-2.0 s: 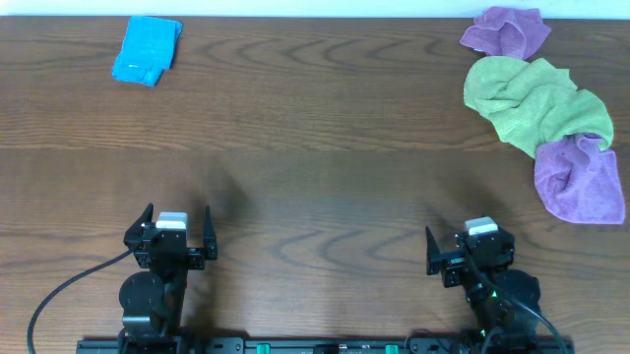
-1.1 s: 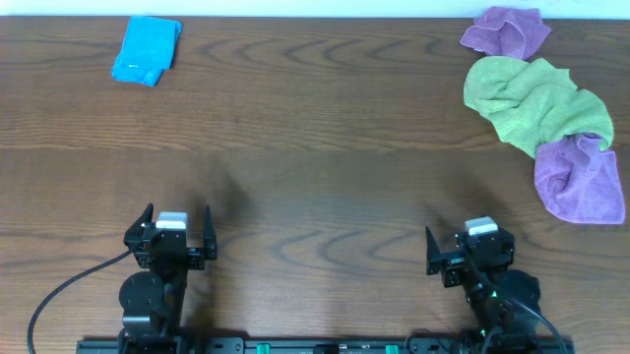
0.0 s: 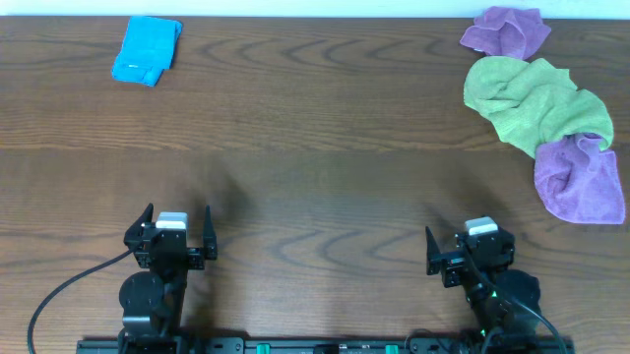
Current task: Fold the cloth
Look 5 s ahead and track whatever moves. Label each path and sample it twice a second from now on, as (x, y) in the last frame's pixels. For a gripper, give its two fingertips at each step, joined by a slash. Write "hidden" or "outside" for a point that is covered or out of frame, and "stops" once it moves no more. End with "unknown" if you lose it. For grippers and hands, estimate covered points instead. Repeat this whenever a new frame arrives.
purple cloth with white tag: (579, 181) (579, 181) (579, 181) (579, 181) (579, 180) (532, 171) (432, 157) (366, 133) (415, 95) (366, 154) (356, 165)
robot's right gripper: (428, 229)/(479, 218) (461, 198)/(517, 202) (539, 166)/(588, 193) (578, 149)/(621, 179) (581, 167)/(581, 167) (601, 99)/(601, 99) (465, 75)/(465, 75) (375, 97)/(375, 97) (453, 50)/(453, 50) (314, 148)/(347, 113) (341, 184)/(374, 161)

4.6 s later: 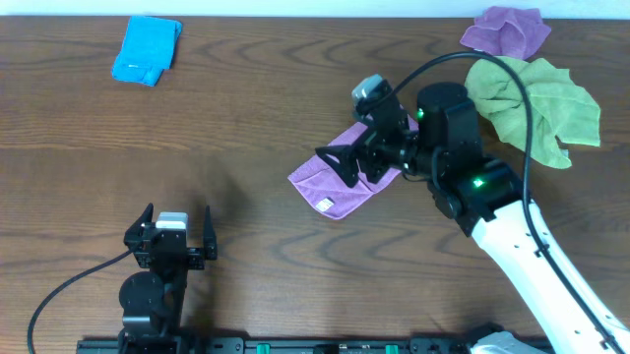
purple cloth with white tag: (356, 165) (356, 165) (356, 165) (355, 163) (351, 159) (347, 157) (345, 155) (345, 155) (344, 155) (345, 138) (350, 116)
robot's right gripper: (318, 152)/(353, 118) (342, 190)/(373, 167) (348, 193)/(367, 176) (355, 177)/(355, 177) (308, 114)/(308, 114) (286, 168)/(310, 132) (339, 162)/(368, 132) (355, 161)/(372, 137) (362, 150)/(362, 150) (351, 114)/(351, 114) (353, 35)/(396, 14)

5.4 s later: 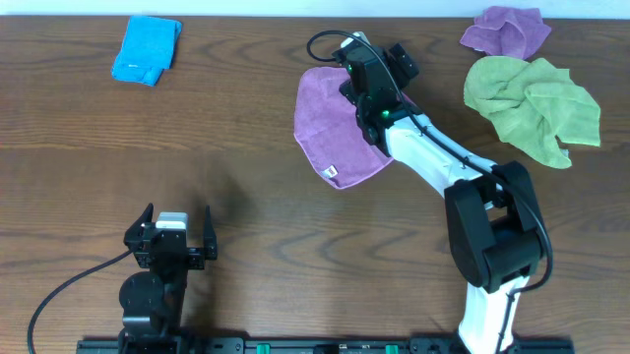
purple cloth with white tag: (354, 121) (354, 121) (352, 121) (352, 121) (352, 121) (362, 129) (372, 136) (378, 141) stops
robot's left gripper: (154, 206)/(206, 209) (154, 206)/(206, 209) (154, 206)/(206, 209) (154, 206)/(206, 209) (154, 206)/(206, 209) (154, 206)/(206, 209) (153, 206)/(206, 209) (177, 201)/(227, 212) (243, 211)/(277, 254) (218, 188)/(257, 210) (255, 130)/(291, 140)
robot's right gripper: (362, 76)/(400, 49) (401, 57)/(447, 43) (367, 103)/(399, 85) (393, 109)/(393, 109) (391, 118)/(391, 118) (396, 145)/(396, 145) (425, 190)/(425, 190) (440, 158)/(440, 158) (402, 167)/(455, 158) (398, 165)/(450, 152) (409, 150)/(465, 139)

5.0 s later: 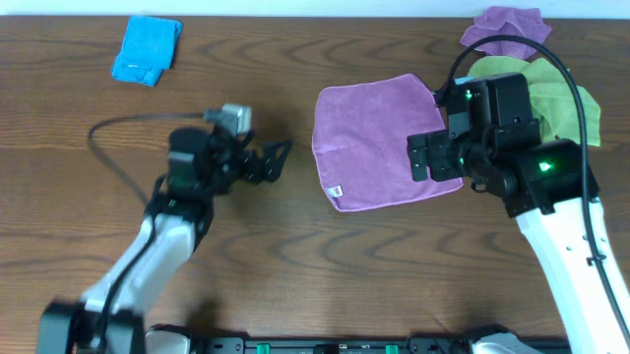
robot's left gripper: (255, 130)/(291, 140) (285, 104)/(319, 117) (314, 129)/(349, 144) (297, 127)/(332, 133) (312, 142)/(339, 139) (316, 144)/(341, 137) (320, 124)/(345, 115) (324, 100)/(347, 92) (317, 94)/(338, 86) (308, 104)/(327, 97) (319, 105)/(326, 102)
robot's right gripper: (409, 150)/(465, 139) (411, 154)/(466, 142) (411, 155)/(467, 144) (413, 155)/(469, 144) (416, 154)/(472, 143) (416, 153)/(472, 142) (414, 152)/(470, 141) (415, 150)/(471, 139) (415, 149)/(471, 137) (425, 146)/(462, 138) (428, 148)/(428, 148)

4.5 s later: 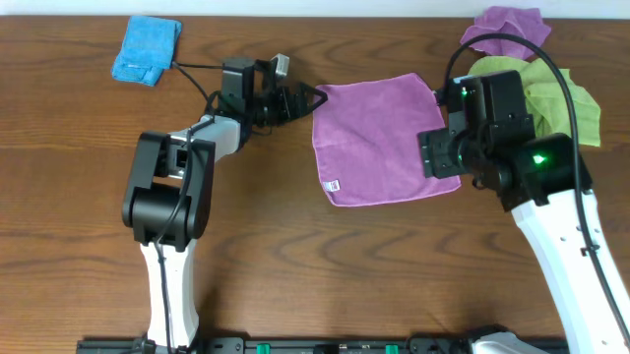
purple cloth with white tag: (381, 142) (381, 142) (381, 142) (381, 142) (381, 142) (381, 141) (378, 139) (373, 136) (364, 134) (345, 137) (338, 138)
robot's left gripper: (308, 104)/(327, 97) (319, 105)/(326, 102) (333, 111)/(334, 111) (328, 98)/(329, 98) (329, 92)/(329, 92) (329, 97)/(330, 97) (319, 93)/(320, 94) (314, 91)/(315, 92) (314, 91)/(315, 92) (295, 86)/(296, 86) (302, 93)/(303, 94)
robot's right gripper: (425, 146)/(462, 138) (428, 148)/(428, 148) (462, 150)/(462, 150) (470, 148)/(470, 148) (467, 144)/(467, 144) (461, 143)/(461, 143) (445, 159)/(445, 159) (425, 164)/(425, 164) (421, 170)/(421, 170) (388, 185)/(388, 185) (389, 189)/(389, 189)

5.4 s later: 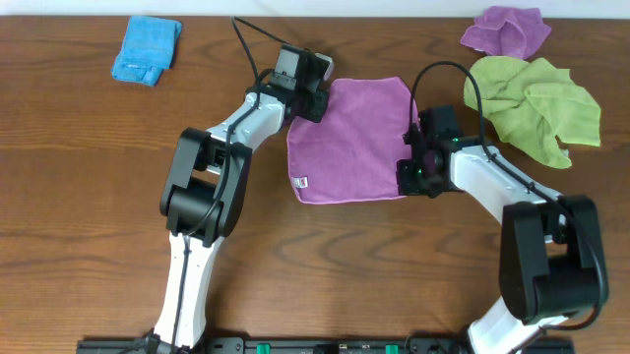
robot's left gripper: (322, 102)/(322, 102) (314, 82)/(314, 82) (284, 88)/(286, 89) (272, 105)/(294, 106) (274, 119)/(300, 116) (280, 139)/(303, 132) (289, 135)/(310, 123) (301, 126)/(318, 110) (300, 105)/(316, 89) (300, 89)/(314, 74) (276, 90)/(285, 81)
robot's right gripper: (408, 186)/(408, 186) (408, 188)/(408, 188) (411, 183)/(411, 183) (400, 177)/(434, 176) (412, 177)/(447, 179) (412, 178)/(448, 180) (410, 179)/(444, 181) (407, 179)/(441, 181) stops

